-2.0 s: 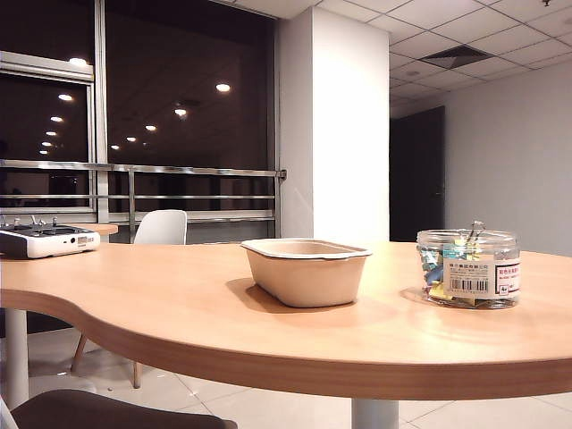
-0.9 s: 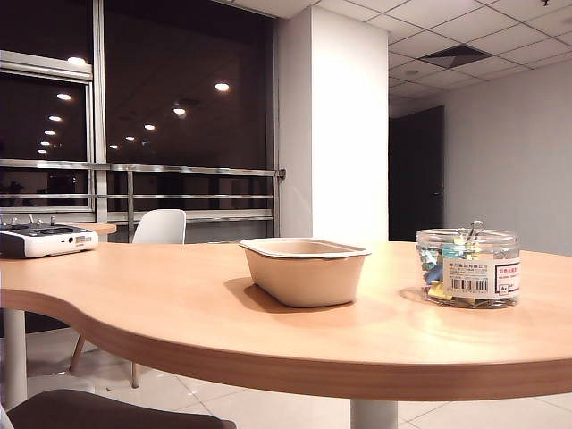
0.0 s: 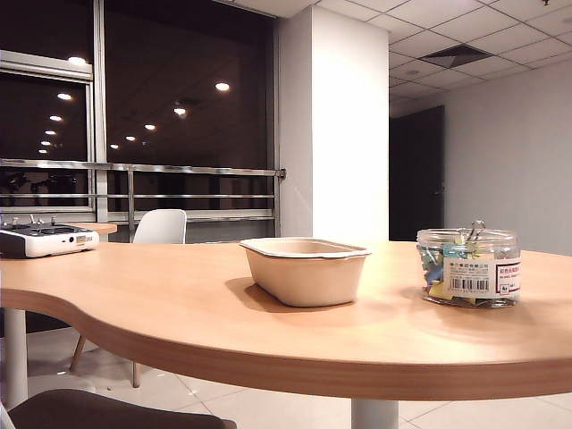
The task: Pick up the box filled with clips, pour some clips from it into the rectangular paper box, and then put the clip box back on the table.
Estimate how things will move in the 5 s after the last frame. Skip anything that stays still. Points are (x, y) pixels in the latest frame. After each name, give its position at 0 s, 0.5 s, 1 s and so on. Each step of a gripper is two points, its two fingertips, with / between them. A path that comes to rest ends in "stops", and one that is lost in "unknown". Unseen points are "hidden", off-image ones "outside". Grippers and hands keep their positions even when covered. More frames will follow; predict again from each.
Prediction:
clear plastic jar of binder clips: (468, 268) (468, 268) (468, 268) (468, 268) (468, 268) (468, 268) (464, 267) (454, 253) (409, 203) (307, 157) (288, 173)
robot's left gripper: outside (146, 30)/(169, 7) (152, 40)/(191, 3) (147, 78)/(179, 57) (164, 72)/(165, 71) stops
robot's right gripper: outside (486, 127)/(488, 128) (479, 216)/(526, 231) (474, 215)/(520, 227) (476, 255)/(524, 267) (484, 259)/(514, 266) (477, 270)/(491, 273) (479, 270)/(479, 270) (419, 209)/(420, 209) (322, 162)/(323, 162) (297, 181)/(297, 181)

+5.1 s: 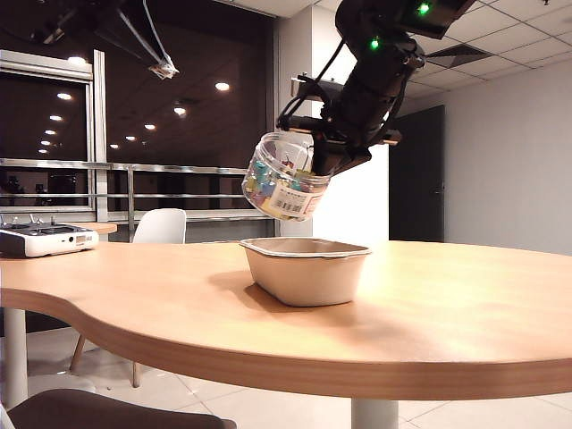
clear plastic jar of binder clips: (287, 177) (267, 194) (291, 206) (284, 171) (293, 172) (298, 164) (296, 160) (295, 157) (295, 152) (294, 136) (290, 137)
robot's right gripper: (297, 181)/(298, 181) (273, 182)/(274, 181) (296, 180)/(296, 179) (287, 137)/(288, 136) (288, 143)/(289, 143) (287, 124)/(287, 123) (282, 120)/(282, 119) (278, 117)/(278, 116) (275, 111)/(275, 110) (279, 116)/(280, 116) (295, 107)/(296, 106)

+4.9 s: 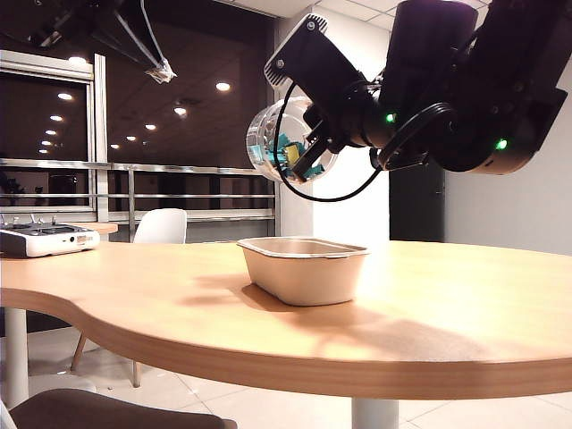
clear plastic jar of binder clips: (292, 140) (283, 130) (278, 125) (297, 131) (287, 137) (298, 144) (297, 148) (300, 153) (346, 125) (438, 164) (446, 240)
robot's right gripper: (296, 107)/(297, 106) (302, 108)/(302, 107) (296, 103)/(297, 102) (298, 94)/(298, 93) (275, 95)/(275, 94) (279, 102)/(279, 101) (284, 107)/(284, 106) (298, 119)/(298, 119) (355, 118)/(355, 118) (448, 161)/(449, 161) (457, 242)/(458, 241)

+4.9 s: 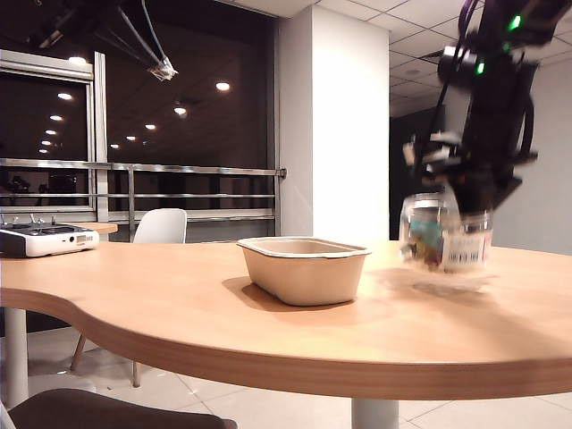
clear plastic jar of binder clips: (446, 233) (446, 258) stops
robot's left gripper: (165, 70)/(166, 69) (165, 70)/(166, 69) (165, 55)/(166, 54) outside outside outside outside outside stops
robot's right gripper: (456, 235)/(457, 235) (445, 242)/(460, 238) (451, 164)/(451, 164) (468, 54)/(468, 54) outside outside outside outside outside outside outside

